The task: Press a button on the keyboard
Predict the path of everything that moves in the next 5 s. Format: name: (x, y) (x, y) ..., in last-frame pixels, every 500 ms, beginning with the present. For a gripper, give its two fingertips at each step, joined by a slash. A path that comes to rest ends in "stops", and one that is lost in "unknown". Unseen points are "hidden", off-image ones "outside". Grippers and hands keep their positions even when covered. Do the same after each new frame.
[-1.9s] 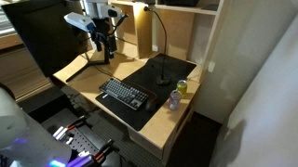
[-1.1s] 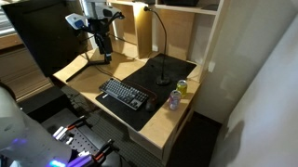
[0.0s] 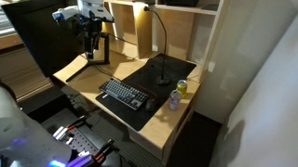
gripper: (92, 58)/(97, 50) (90, 54)/(99, 46) (89, 54)/(99, 46) (99, 71)/(112, 63) (101, 92)/(117, 84) (104, 97)/(119, 90) (102, 100)/(117, 96) (102, 99)/(118, 96) (101, 97)/(117, 95) (101, 97)/(117, 95) (100, 101)/(114, 99)

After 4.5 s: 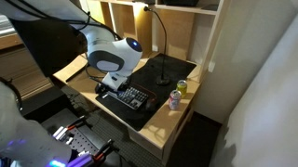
gripper: (101, 97)/(117, 95) (100, 101)/(114, 99) (101, 102)/(116, 100) (111, 101)/(126, 100) (111, 101)/(126, 101) (111, 100)/(126, 100) (111, 100)/(126, 100) (110, 102)/(125, 102) (118, 91)/(132, 91) (119, 86)/(133, 87) (106, 76)/(120, 81)

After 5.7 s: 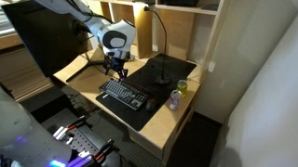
gripper: (107, 76)/(120, 82) (111, 80)/(122, 87) (121, 90)/(131, 98) (125, 92)/(131, 102) (124, 93)/(129, 103) (126, 101)/(128, 112) (126, 108)/(127, 121) (129, 105)/(130, 118) (130, 104)/(131, 117) (128, 103)/(129, 115) (128, 103)/(129, 116)

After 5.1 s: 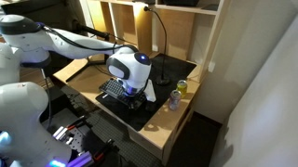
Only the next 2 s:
gripper: (128, 103)/(129, 116) (128, 105)/(129, 118) (129, 113)/(129, 126) (132, 106)/(131, 120) (134, 108)/(134, 122)

